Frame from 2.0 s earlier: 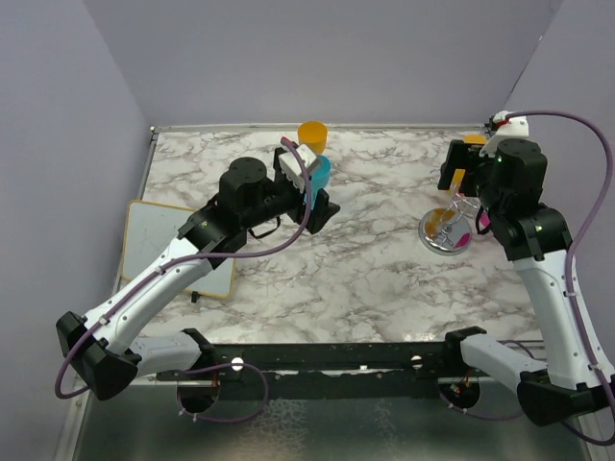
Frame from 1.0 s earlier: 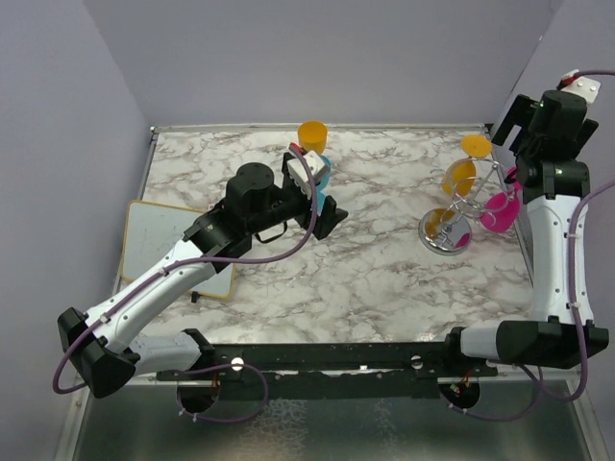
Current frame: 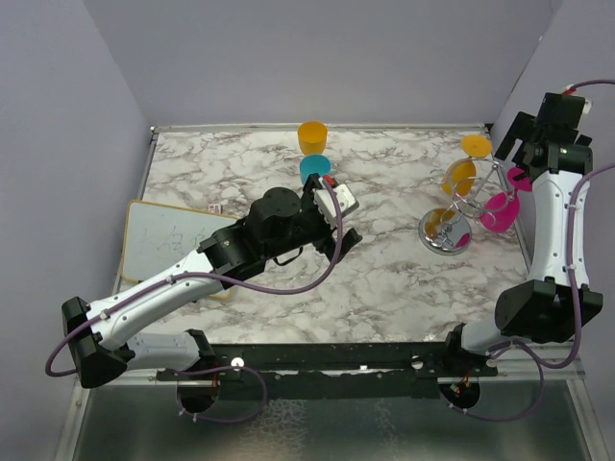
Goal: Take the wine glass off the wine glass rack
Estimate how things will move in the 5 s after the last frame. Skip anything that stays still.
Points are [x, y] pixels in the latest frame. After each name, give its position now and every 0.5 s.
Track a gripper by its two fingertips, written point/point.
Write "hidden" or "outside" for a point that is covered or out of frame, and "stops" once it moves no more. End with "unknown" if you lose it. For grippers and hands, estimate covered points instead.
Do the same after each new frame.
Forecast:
pink wine glass: [504, 205] [504, 205] [504, 205] [504, 205] [504, 204] [506, 203] [510, 202] [516, 202] [523, 200] [524, 196] [518, 178]
robot's right gripper: [510, 155]/[550, 172] [507, 161]/[545, 176] [507, 163]/[545, 179] [509, 170]/[548, 187] [510, 171]/[545, 187] [513, 171]/[544, 185] [517, 169]/[548, 183] [523, 167]/[554, 183] [531, 170]/[562, 186] [533, 162]/[564, 178] [526, 149]/[555, 164]

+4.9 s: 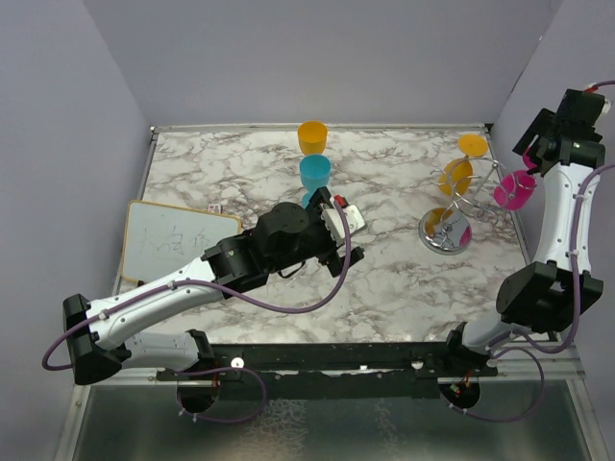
pink wine glass: [519, 182] [514, 158] [487, 125] [470, 108] [412, 122] [383, 149] [373, 166] [372, 173] [370, 180] [360, 189] [319, 203]
robot's left gripper: [343, 210]/[363, 249] [341, 210]/[362, 247] [340, 210]/[361, 247] [335, 206]/[356, 242] [326, 201]/[349, 234] [324, 194]/[354, 217] [314, 184]/[338, 191] [344, 188]/[354, 190] [355, 189]/[357, 190] [346, 202]/[346, 202] [310, 216]/[310, 216]
robot's right gripper: [527, 151]/[557, 166] [523, 128]/[551, 142] [499, 98]/[526, 112] [486, 81]/[511, 96] [443, 99]/[458, 112] [427, 131]/[431, 141] [421, 148]/[418, 156] [425, 151]/[420, 158] [428, 154]/[421, 160] [424, 156]/[424, 157] [429, 144]/[449, 135]

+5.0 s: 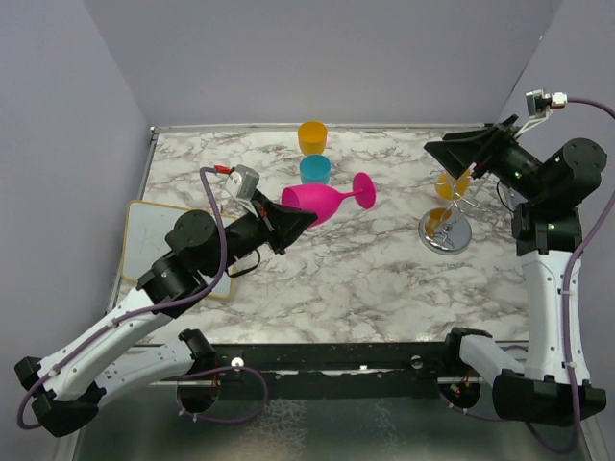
pink wine glass: [321, 201] [298, 229] [306, 217] [309, 218] stops
robot's left gripper: [316, 213]/[316, 213] [307, 242]/[307, 243] [316, 227]/[316, 227] [326, 228]/[326, 228] [326, 224]/[327, 225] [319, 217]/[331, 227] [309, 194]/[332, 210] [305, 172]/[335, 195] [292, 177]/[325, 204] [276, 172]/[312, 197] [269, 169]/[307, 193]
robot's right gripper: [429, 143]/[446, 135] [421, 161]/[446, 145] [422, 168]/[456, 150] [425, 173]/[462, 155] [427, 173]/[465, 156] [427, 173]/[464, 156] [425, 171]/[463, 156] [425, 158]/[463, 146] [427, 139]/[468, 134] [446, 121]/[491, 121] [453, 123]/[497, 125]

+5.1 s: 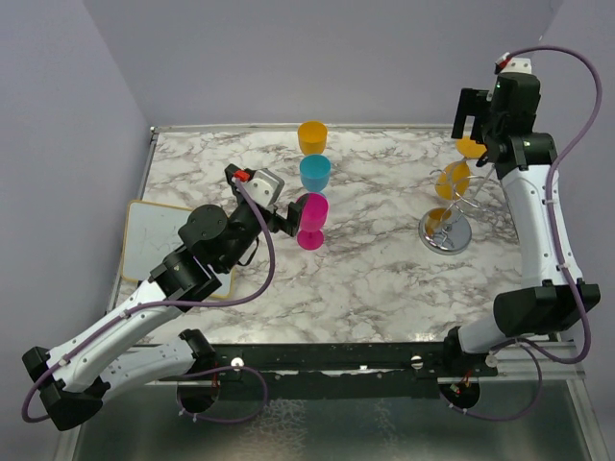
orange wine glass: [456, 174] [456, 174] [456, 174] [456, 174] [456, 174] [456, 174] [456, 174] [457, 173] [459, 167] [461, 162] [462, 154]
robot's right gripper: [463, 124]/[506, 128] [458, 135]/[498, 139] [457, 139]/[496, 143] [454, 142]/[492, 146] [452, 144]/[490, 148] [454, 146]/[491, 151] [451, 148]/[485, 152] [453, 148]/[483, 152] [457, 141]/[486, 145] [461, 138]/[490, 142] [462, 127]/[491, 132]

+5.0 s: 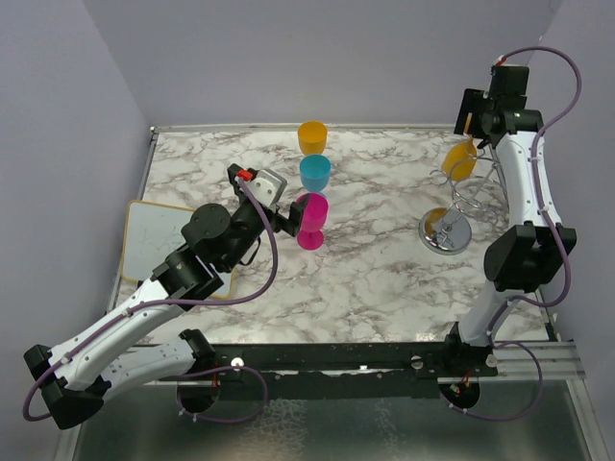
orange wine glass: [462, 154] [437, 142] [402, 133] [383, 142] [374, 150] [369, 163] [366, 172] [366, 177] [364, 179] [344, 179] [328, 192]
robot's left gripper: [272, 170]/[309, 194] [276, 171]/[312, 196] [281, 173]/[317, 198] [285, 179]/[320, 203] [303, 184]/[335, 201] [329, 181]/[348, 190] [349, 186]/[353, 188] [356, 187]/[356, 187] [352, 188]/[352, 188] [331, 189]/[331, 189] [318, 204]/[318, 204]
robot's right gripper: [462, 128]/[492, 133] [442, 118]/[469, 124] [422, 111]/[441, 118] [412, 120]/[423, 126] [415, 128]/[424, 130] [416, 140]/[419, 139] [416, 149]/[415, 148] [418, 152]/[416, 151] [419, 154]/[418, 148] [418, 149]/[422, 143] [417, 143]/[426, 138]

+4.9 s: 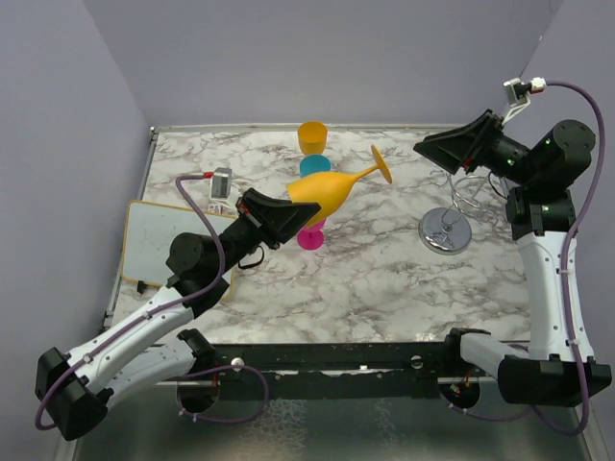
orange wine glass: [331, 191] [308, 201] [299, 229] [294, 267] [300, 270] [305, 262] [307, 259] [308, 256] stops
robot's left gripper: [319, 202]/[319, 202] [304, 213]/[304, 213] [299, 239]/[299, 239] [297, 274]/[298, 274] [309, 284]/[309, 284] [319, 274]/[319, 274] [319, 271]/[319, 271] [318, 267]/[322, 270] [315, 254]/[330, 268] [308, 204]/[332, 222] [246, 150]/[285, 163]
robot's right gripper: [417, 144]/[425, 139] [421, 136]/[438, 130] [433, 129]/[462, 123] [432, 131]/[465, 125] [433, 134]/[467, 128] [435, 137]/[473, 129] [437, 141]/[478, 132] [437, 142]/[479, 133] [432, 146]/[474, 136] [426, 165]/[468, 150] [423, 174]/[464, 154]

